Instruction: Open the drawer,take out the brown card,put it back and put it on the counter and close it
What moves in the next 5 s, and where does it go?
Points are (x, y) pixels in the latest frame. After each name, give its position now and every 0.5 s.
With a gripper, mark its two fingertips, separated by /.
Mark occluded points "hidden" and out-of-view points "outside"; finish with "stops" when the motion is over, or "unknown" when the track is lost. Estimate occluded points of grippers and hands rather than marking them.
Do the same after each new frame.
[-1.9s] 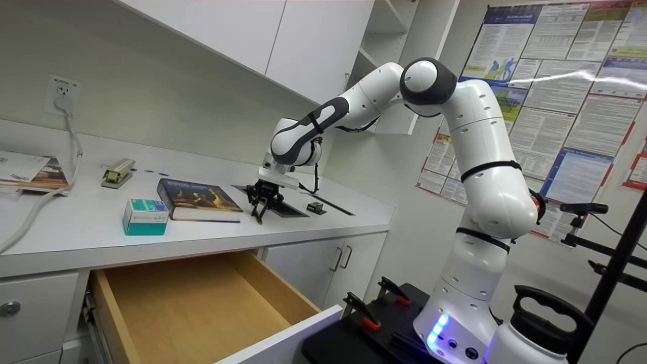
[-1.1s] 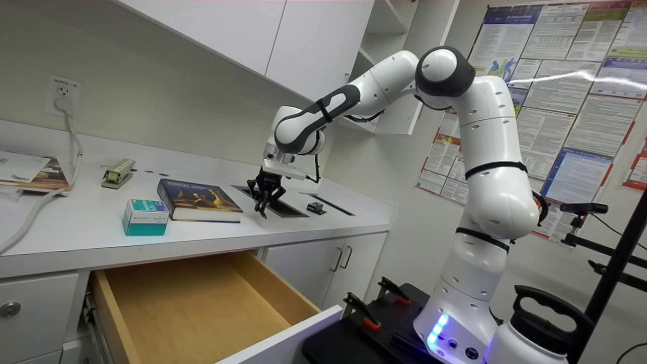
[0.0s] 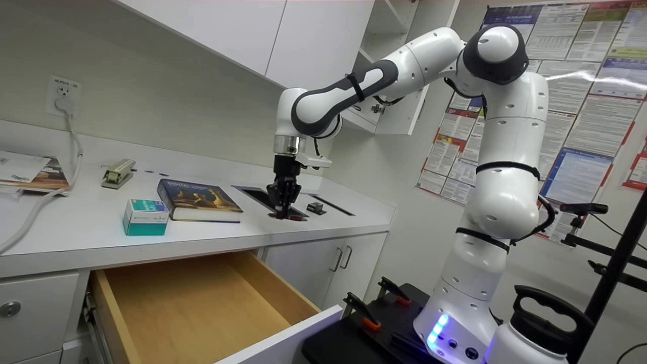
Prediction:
red pen: (287, 217) (282, 229) (270, 247) (253, 260) (226, 288) (218, 314) (206, 333) (208, 344) (211, 349) stops
gripper: (283, 218)/(280, 218) (277, 228)/(276, 230) (264, 250)/(264, 252) (247, 254)/(248, 256) (219, 289)/(221, 293) (213, 312)/(216, 316) (201, 323)/(206, 331) (188, 288)/(205, 312) (212, 294)/(245, 316) (242, 308)/(281, 330) (245, 310)/(285, 333)

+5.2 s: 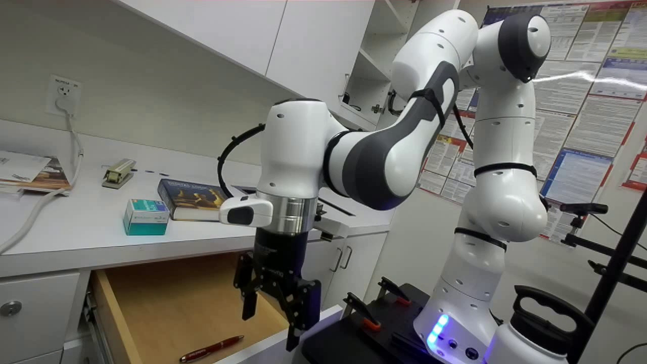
red pen: (211, 349) (211, 349) (211, 349) (211, 349) (211, 349) (210, 348) (203, 338) (193, 323) hidden hidden hidden
wooden drawer with white front: (209, 321) (209, 321) (209, 321) (209, 321) (209, 321) (209, 320) (204, 316) (192, 307) (180, 298) (173, 293) (171, 291)
gripper: (248, 318)/(289, 345) (249, 321)/(288, 352) (246, 330)/(284, 359) (238, 325)/(275, 354) (234, 336)/(269, 363) (243, 353)/(256, 363) (238, 343)/(247, 351) (216, 313)/(223, 320) (199, 290)/(205, 296) (187, 274)/(192, 280) (190, 268)/(197, 274)

